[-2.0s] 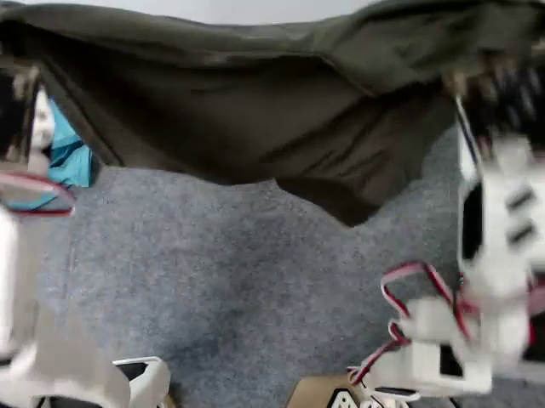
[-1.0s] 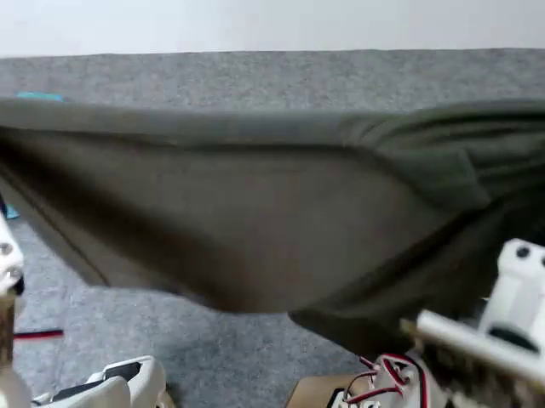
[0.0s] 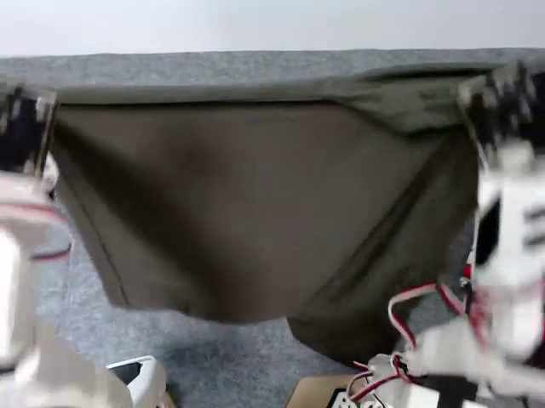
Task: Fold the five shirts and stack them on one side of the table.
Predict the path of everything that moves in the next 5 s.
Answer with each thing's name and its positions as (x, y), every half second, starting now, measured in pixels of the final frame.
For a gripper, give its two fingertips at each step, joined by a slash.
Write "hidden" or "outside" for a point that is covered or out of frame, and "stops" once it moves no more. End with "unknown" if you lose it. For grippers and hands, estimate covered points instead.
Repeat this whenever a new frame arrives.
dark olive T-shirt: (268, 197) (262, 189) (262, 191) (268, 187) (267, 206) (264, 222) (261, 227) (259, 230) stops
left gripper: (41, 112)/(34, 119) (104, 116)/(98, 122) (128, 117)/(122, 123) (149, 100)/(144, 106) (151, 127)/(146, 134) (142, 165)/(139, 172) (135, 196)/(134, 202) (133, 215)/(133, 222) (133, 221)/(132, 228) (129, 211)/(128, 226) (125, 189)/(123, 204)
right gripper: (490, 100)/(498, 95) (415, 100)/(423, 94) (391, 86)/(398, 82) (383, 76)/(390, 72) (375, 110)/(382, 110) (370, 153)/(378, 154) (365, 208)/(373, 210) (358, 248)/(367, 253) (349, 267)/(358, 272) (347, 265)/(365, 275) (348, 238)/(369, 256)

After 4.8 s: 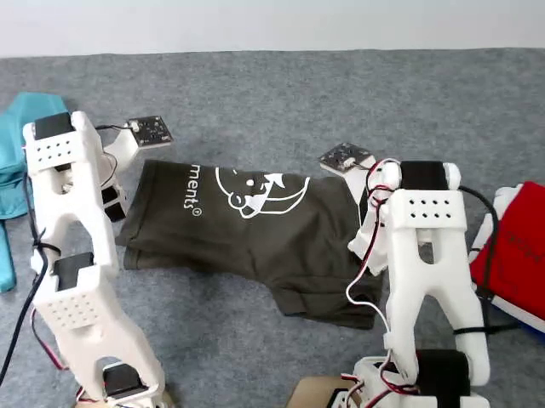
left gripper: (128, 206)/(124, 221) (122, 165)/(122, 178) (148, 182)/(155, 178) (161, 198)/(169, 190) (163, 205)/(169, 199) (155, 185)/(162, 178) (149, 190)/(159, 185) (150, 227)/(161, 228) (145, 236)/(157, 237) (166, 235)/(178, 235) (239, 247)/(253, 241)
right gripper: (350, 247)/(370, 265) (346, 224)/(367, 241) (343, 207)/(361, 210) (345, 197)/(357, 196) (357, 193)/(368, 193) (353, 179)/(366, 179) (352, 172)/(366, 174) (368, 179)/(381, 183) (379, 182)/(391, 187) (398, 177)/(411, 182) (448, 166)/(463, 162)

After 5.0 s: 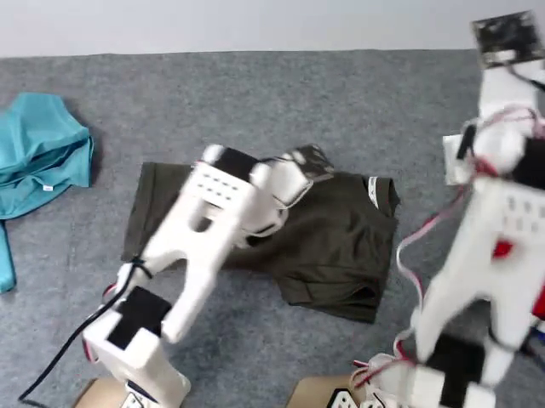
left gripper: (239, 247)/(253, 241) (297, 287)/(312, 277) (305, 308)/(313, 299) (302, 284)/(310, 278) (299, 261)/(307, 256) (294, 242)/(302, 238) (287, 229)/(296, 226) (279, 215)/(289, 213) (278, 216)/(291, 211) (270, 219)/(288, 211) (296, 233)/(312, 229)
right gripper: (448, 166)/(463, 162) (483, 180)/(513, 158) (496, 206)/(524, 183) (495, 208)/(523, 185) stops

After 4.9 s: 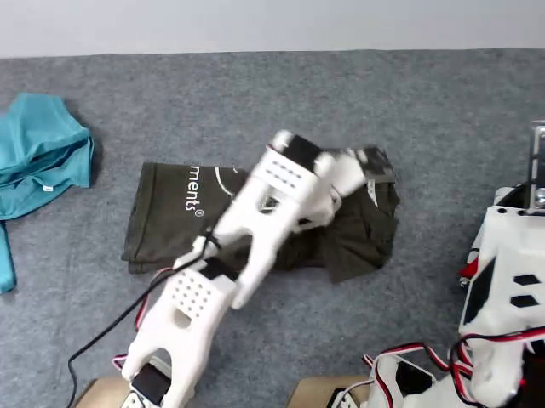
left gripper: (295, 230)/(310, 226) (301, 245)/(319, 241) (308, 259)/(328, 257) (317, 272)/(336, 266) (317, 276)/(328, 271) (313, 261)/(320, 257) (299, 240)/(307, 235) (297, 227)/(305, 222) (308, 227)/(316, 222) (307, 227)/(316, 222) (307, 216)/(320, 210)
right gripper: (495, 211)/(521, 189) (495, 211)/(521, 189) (495, 211)/(521, 189) (495, 211)/(521, 189) (495, 211)/(521, 189) (495, 211)/(521, 189) (495, 211)/(521, 189) (483, 227)/(507, 209) (477, 236)/(500, 220) stops

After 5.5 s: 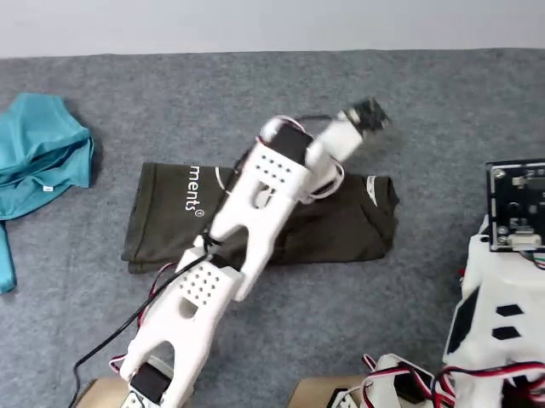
dark olive T-shirt: (261, 217) (261, 217) (261, 217) (261, 217) (259, 216) (256, 215) (254, 213) (271, 214) (302, 214) (318, 213) (322, 213)
left gripper: (304, 201)/(321, 194) (250, 160)/(270, 156) (184, 181)/(206, 183) (119, 203)/(143, 211) (113, 205)/(133, 210) (123, 203)/(136, 202) (133, 201)/(139, 194) (172, 180)/(178, 173) (260, 189)/(268, 182) (330, 210)/(339, 204) (352, 218)/(362, 213)
right gripper: (476, 237)/(497, 221) (473, 231)/(494, 217) (443, 221)/(462, 208) (412, 210)/(430, 199) (415, 209)/(433, 197) (427, 211)/(446, 197) (439, 212)/(458, 197) (452, 216)/(471, 201) (502, 229)/(521, 214) outside outside

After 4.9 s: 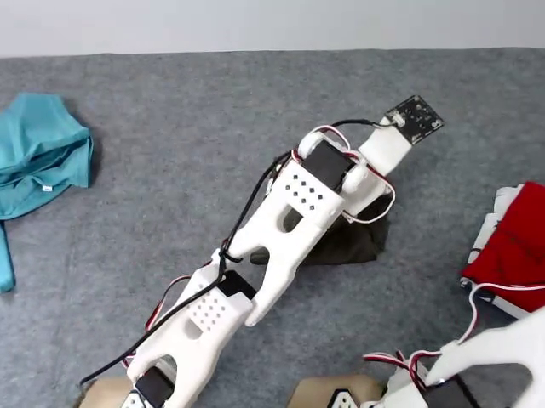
dark olive T-shirt: (322, 213) (322, 213) (322, 214) (322, 214) (322, 214) (322, 214) (324, 216) (326, 219) (328, 222) stops
left gripper: (352, 218)/(361, 212) (353, 220)/(367, 215) (331, 204)/(349, 198) (315, 203)/(333, 194) (311, 223)/(322, 212) (312, 234)/(325, 224) (352, 258)/(366, 258) (346, 248)/(362, 245) (341, 238)/(358, 232) (328, 237)/(347, 227) (368, 297)/(388, 291)

